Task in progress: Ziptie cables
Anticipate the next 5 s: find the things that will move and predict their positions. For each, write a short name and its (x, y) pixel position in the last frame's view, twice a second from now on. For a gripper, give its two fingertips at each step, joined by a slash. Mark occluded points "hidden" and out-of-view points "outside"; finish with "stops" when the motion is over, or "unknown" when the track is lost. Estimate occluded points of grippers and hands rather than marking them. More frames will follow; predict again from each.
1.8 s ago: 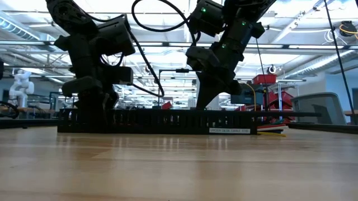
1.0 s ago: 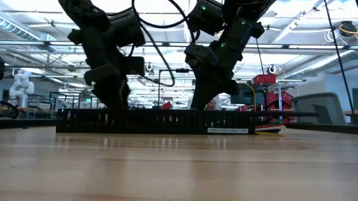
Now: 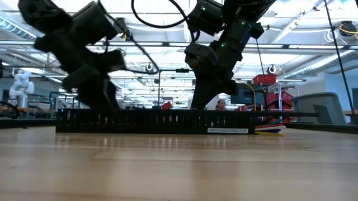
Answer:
robot's left gripper: (123, 117)/(118, 118) (130, 114)/(124, 117) (134, 118)/(128, 122) (133, 120)/(128, 124) (134, 116)/(130, 119) stops
robot's right gripper: (194, 107)/(198, 109) (193, 106)/(197, 108) (193, 106)/(196, 108) (193, 106)/(196, 108) (193, 106)/(196, 108) (186, 101)/(189, 104) (193, 100)/(195, 101) (200, 104)/(200, 104) (206, 107)/(206, 107) (206, 107)/(206, 107) (193, 111)/(193, 111)

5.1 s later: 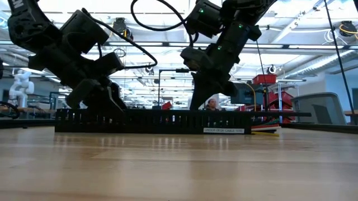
black slotted cable duct: (153, 122) (153, 122) (152, 122) (150, 122) (147, 122) stops
long black duct cover: (210, 112) (210, 112) (209, 112) (207, 112) (204, 112) (202, 112) (203, 112) (204, 112) (203, 112) (205, 112) (208, 112)
bundle of colored wires: (166, 126) (166, 126) (165, 126) (163, 126) stops
robot's left gripper: (133, 116)/(129, 120) (133, 116)/(130, 119) (131, 118)/(126, 125) (115, 104)/(107, 106) (102, 118)/(90, 118) (104, 117)/(94, 117) (102, 122)/(92, 123) (100, 134)/(88, 137) (109, 129)/(101, 131) stops
robot's right gripper: (193, 111)/(193, 111) (192, 110)/(192, 110) (192, 109)/(192, 109) (190, 109)/(191, 109) (187, 107)/(187, 107) (187, 107)/(187, 107) (187, 107)/(187, 107) (187, 106)/(187, 106) (187, 106)/(187, 106) (185, 102)/(185, 102) (197, 109)/(197, 109)

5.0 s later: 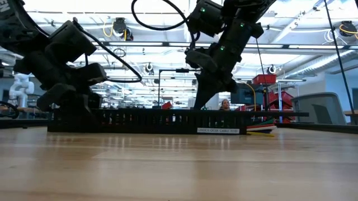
long black duct cover: (208, 112) (196, 112) (183, 112) (182, 111) (186, 110) stops
robot's left gripper: (109, 129)/(101, 131) (109, 129)/(101, 131) (111, 127)/(103, 129) (115, 123)/(109, 125) (115, 124)/(108, 126) (116, 121)/(107, 124) (96, 111)/(84, 109) (94, 113)/(79, 111) (92, 129)/(78, 132) (97, 128)/(87, 130) (97, 127)/(87, 130)
robot's right gripper: (197, 109)/(197, 109) (176, 114)/(176, 114) (160, 110)/(160, 110) (146, 101)/(146, 101) (145, 95)/(145, 95) (145, 95)/(145, 95) (145, 95)/(145, 95) (144, 94)/(144, 94) (145, 91)/(145, 91) (193, 87)/(193, 87) (212, 100)/(212, 100)

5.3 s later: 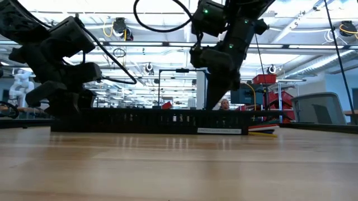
black slotted cable duct: (149, 122) (138, 122) (143, 122) stops
long black duct cover: (183, 112) (173, 112) (178, 112) (179, 112) (181, 112) (181, 112) (180, 112) (177, 112) (161, 111) (147, 111) (146, 111)
bundle of colored wires: (163, 126) (151, 126) (157, 126) stops
robot's left gripper: (97, 127)/(87, 130) (100, 125)/(91, 128) (87, 124)/(74, 125) (84, 125)/(70, 126) (82, 135)/(71, 137) (88, 133)/(73, 137) (86, 134)/(73, 137) (86, 134)/(75, 137) (88, 133)/(76, 137) (96, 130)/(84, 134) (106, 121)/(96, 123)
robot's right gripper: (209, 113)/(209, 113) (202, 115)/(202, 115) (212, 119)/(212, 119) (212, 119)/(212, 119) (212, 119)/(212, 119) (209, 117)/(209, 117) (210, 117)/(210, 117) (208, 117)/(208, 117) (187, 114)/(187, 114) (170, 111)/(170, 111) (168, 102)/(168, 102)

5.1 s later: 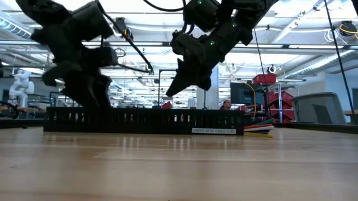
black slotted cable duct: (144, 122) (145, 122) (147, 122) (148, 120) (149, 118) (160, 122) (160, 122) (160, 122) (160, 122) (165, 122) (166, 122)
long black duct cover: (146, 111) (148, 111) (150, 111) (151, 109) (152, 106) (162, 111) (162, 111) (162, 111) (162, 111) (167, 111) (168, 111)
bundle of colored wires: (157, 126) (159, 126) (161, 126) (161, 123) (162, 119) (173, 126) (173, 126) (173, 126) (173, 126) (178, 126) (180, 126)
robot's left gripper: (110, 113)/(100, 114) (97, 107)/(87, 108) (100, 100)/(91, 97) (84, 99)/(73, 93) (83, 116)/(73, 117) (89, 107)/(81, 106) (91, 107)/(81, 108) (100, 107)/(90, 107) (93, 126)/(81, 127) (102, 130)/(93, 131) (103, 130)/(92, 131)
robot's right gripper: (168, 96)/(168, 96) (172, 97)/(172, 97) (175, 99)/(175, 99) (178, 101)/(178, 101) (178, 101)/(178, 101) (178, 101)/(178, 101) (176, 100)/(176, 100) (172, 96)/(172, 96) (174, 97)/(174, 97) (212, 98)/(212, 98) (228, 103)/(228, 103)

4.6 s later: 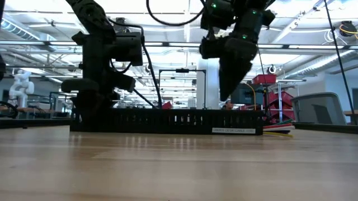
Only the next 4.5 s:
long black duct cover: (168, 111) (168, 111) (165, 111) (162, 111) (162, 111) (161, 111) (161, 111) (163, 111) (163, 111) (161, 111)
robot's right gripper: (221, 100)/(221, 100) (229, 103)/(229, 103) (235, 112)/(235, 112) (230, 111)/(230, 111) (231, 112)/(231, 112) (231, 112)/(231, 112) (225, 111)/(225, 111) (240, 113)/(240, 113) (237, 110)/(237, 110) (193, 95)/(193, 95)

